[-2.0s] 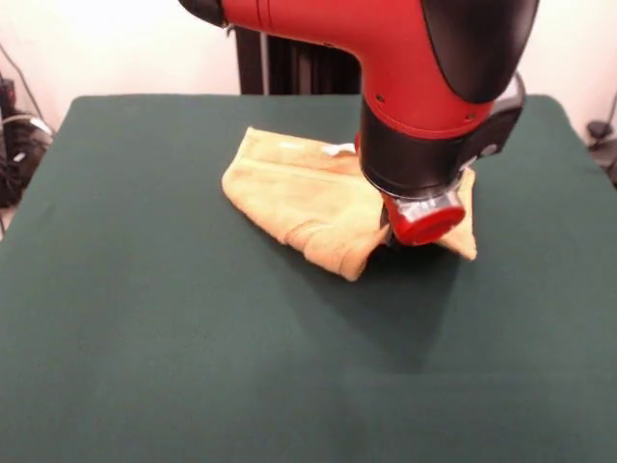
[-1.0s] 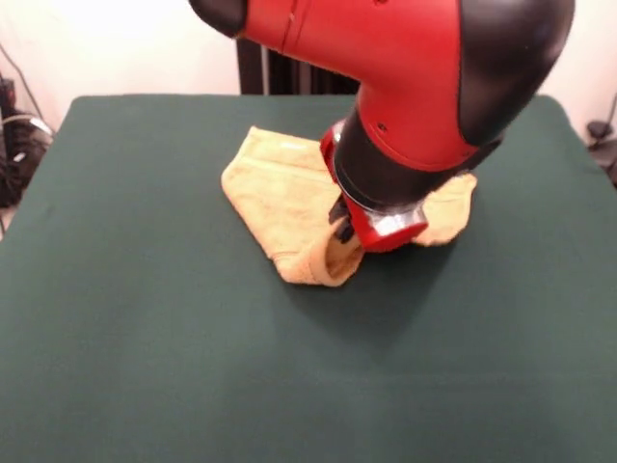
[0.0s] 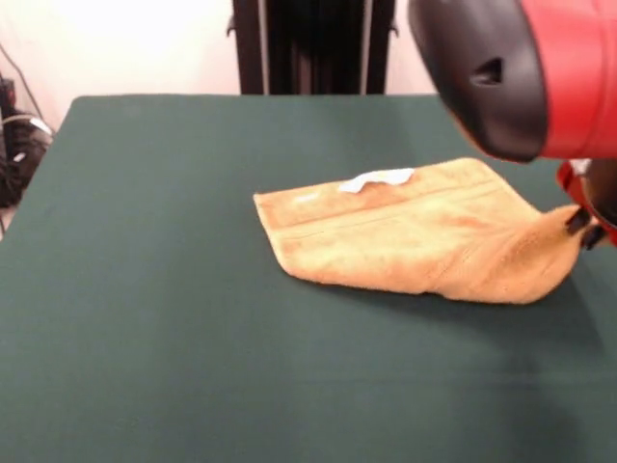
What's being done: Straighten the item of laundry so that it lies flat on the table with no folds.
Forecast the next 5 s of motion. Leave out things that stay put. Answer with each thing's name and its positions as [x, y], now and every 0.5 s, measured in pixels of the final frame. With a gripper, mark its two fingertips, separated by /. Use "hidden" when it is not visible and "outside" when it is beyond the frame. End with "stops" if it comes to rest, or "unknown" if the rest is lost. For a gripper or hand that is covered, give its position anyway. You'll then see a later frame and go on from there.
orange towel: [429, 234] [424, 249] [403, 236] [415, 220] [393, 234] [386, 262] [437, 246] [460, 243] [447, 288] [451, 300] [453, 278]
gripper: [580, 245]/[580, 245] [520, 302]/[520, 302] [472, 208]/[472, 208] [422, 154]/[422, 154] [378, 201]/[378, 201] [412, 236]/[412, 236] [524, 167]/[524, 167] [584, 176]/[584, 176] [537, 357]/[537, 357] [519, 340]/[519, 340] [543, 285]/[543, 285]

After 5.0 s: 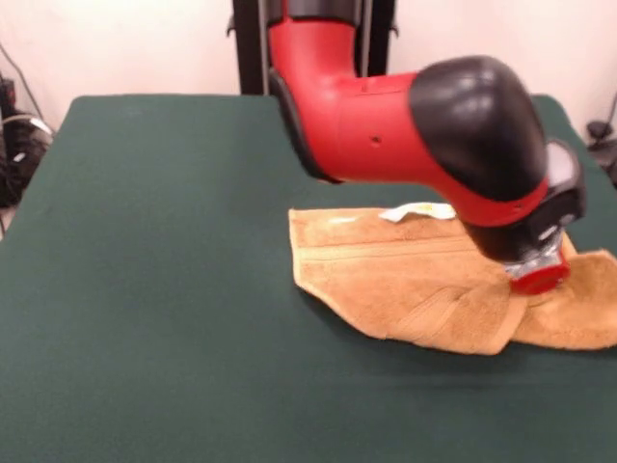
orange towel: [453, 278] [465, 278] [458, 263] [465, 238] [442, 290] [444, 292] [448, 286] [471, 236] [479, 237] [454, 280] [465, 292]
gripper: [536, 290]/[536, 290] [549, 289]/[549, 289] [524, 213]/[524, 213] [499, 126]/[499, 126] [460, 241]/[460, 241] [459, 322]/[459, 322] [463, 287]/[463, 287] [515, 169]/[515, 169] [541, 153]/[541, 153] [463, 359]/[463, 359] [516, 382]/[516, 382]

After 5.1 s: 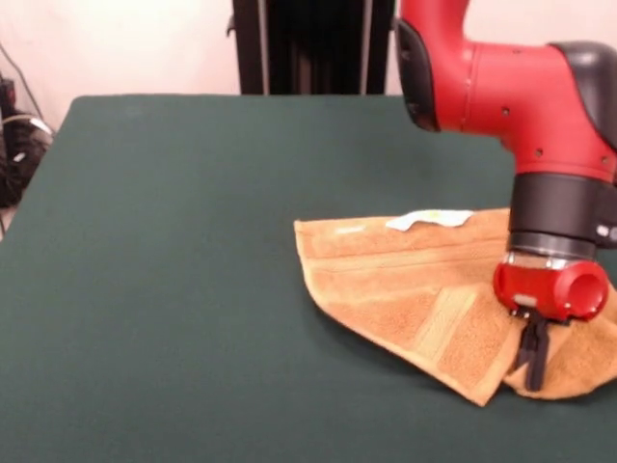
orange towel: [469, 293] [463, 294] [453, 288] [436, 267] [439, 276] [440, 283] stops
gripper: [529, 389]/[529, 389] [482, 383]/[482, 383] [455, 372]/[443, 358] [399, 319]/[383, 290] [368, 328]/[351, 297] [217, 320]/[197, 280] [133, 310]/[115, 266] [275, 202]/[264, 162] [390, 147]/[374, 110] [465, 236]/[438, 203] [474, 299]/[443, 268]

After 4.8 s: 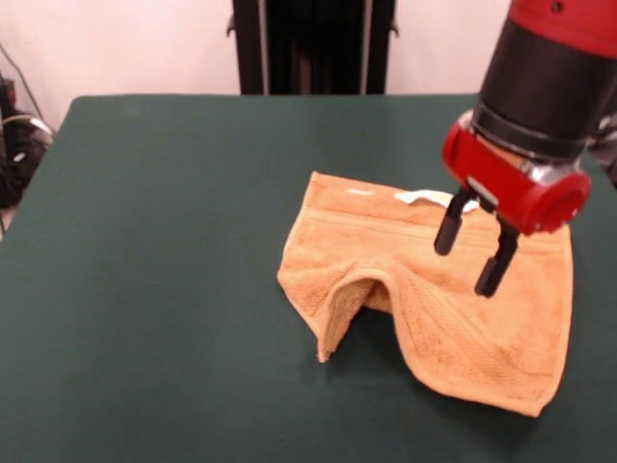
gripper: [473, 286]/[443, 254] [454, 311]/[427, 280] [402, 295]/[383, 263] [382, 207]/[368, 176] [377, 179]/[364, 148] [367, 199]/[354, 170] [357, 203]/[345, 176] [359, 224]/[346, 198] [345, 242]/[334, 216] [346, 236]/[334, 211] [344, 219]/[331, 195]

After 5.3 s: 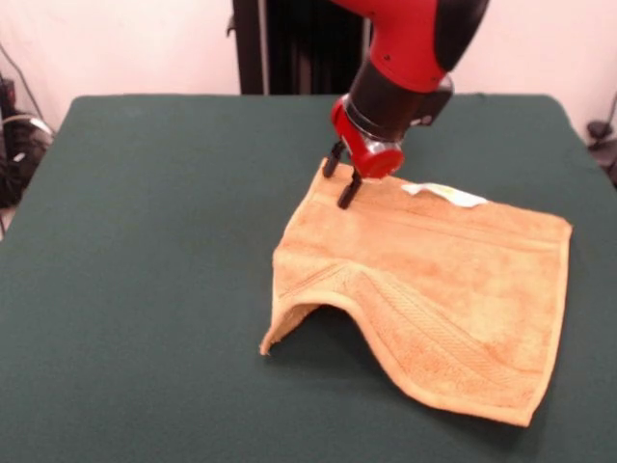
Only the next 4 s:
orange towel: [427, 283] [414, 284] [414, 285] [407, 276] [401, 268] stops
gripper: [337, 202]/[326, 179] [331, 185]/[321, 162] [330, 184]/[321, 162] [329, 178]/[320, 156] [327, 167]/[318, 146] [323, 171]/[315, 151] [326, 170]/[317, 147] [326, 163]/[315, 136] [281, 176]/[264, 144]

